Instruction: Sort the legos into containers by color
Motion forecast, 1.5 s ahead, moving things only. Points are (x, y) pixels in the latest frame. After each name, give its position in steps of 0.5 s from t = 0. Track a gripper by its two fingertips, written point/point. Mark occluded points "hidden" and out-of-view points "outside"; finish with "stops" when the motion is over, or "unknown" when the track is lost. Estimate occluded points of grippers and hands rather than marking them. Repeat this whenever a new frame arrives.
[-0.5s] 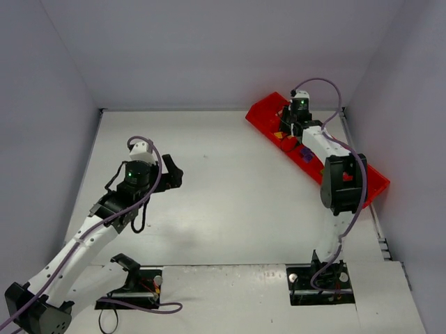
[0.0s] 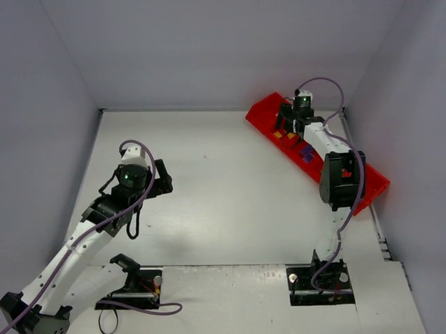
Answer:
robot's left gripper: (144, 182)/(169, 177) (137, 175)/(164, 172) (122, 178)/(151, 175) (113, 183)/(143, 179)
robot's right gripper: (278, 126)/(295, 129) (296, 121)/(324, 123) (310, 155)/(342, 154) (315, 176)/(347, 172)

